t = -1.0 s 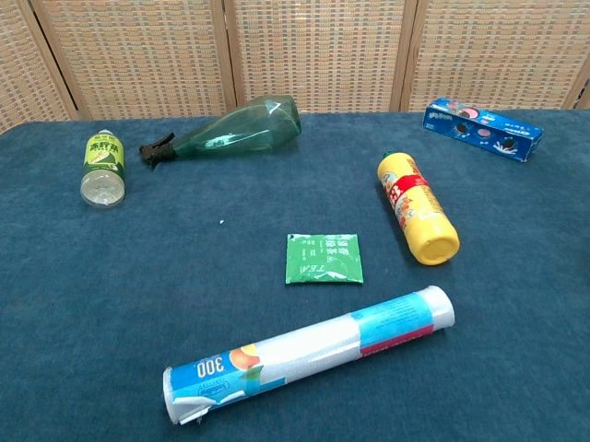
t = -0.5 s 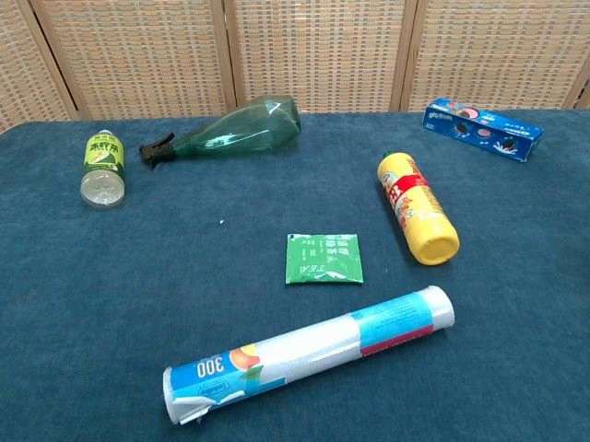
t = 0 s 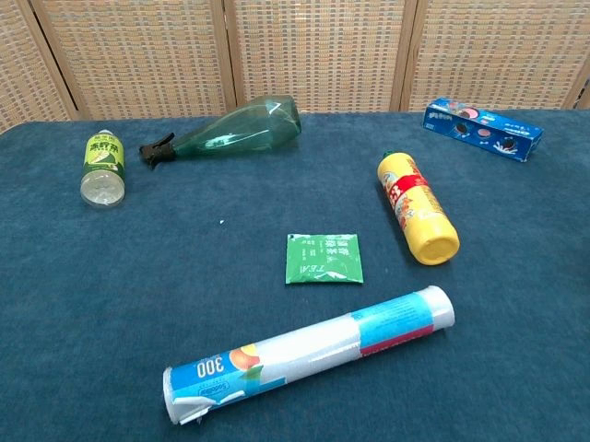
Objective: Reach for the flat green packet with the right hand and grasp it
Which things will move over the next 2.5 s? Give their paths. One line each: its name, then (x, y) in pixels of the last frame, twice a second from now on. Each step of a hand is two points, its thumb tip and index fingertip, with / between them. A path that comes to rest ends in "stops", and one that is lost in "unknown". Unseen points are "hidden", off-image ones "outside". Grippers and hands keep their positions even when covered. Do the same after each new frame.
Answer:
right robot hand: outside outside (510, 147)/(473, 64) (377, 168)/(335, 154) (307, 240)/(276, 238) (317, 257)/(289, 253)

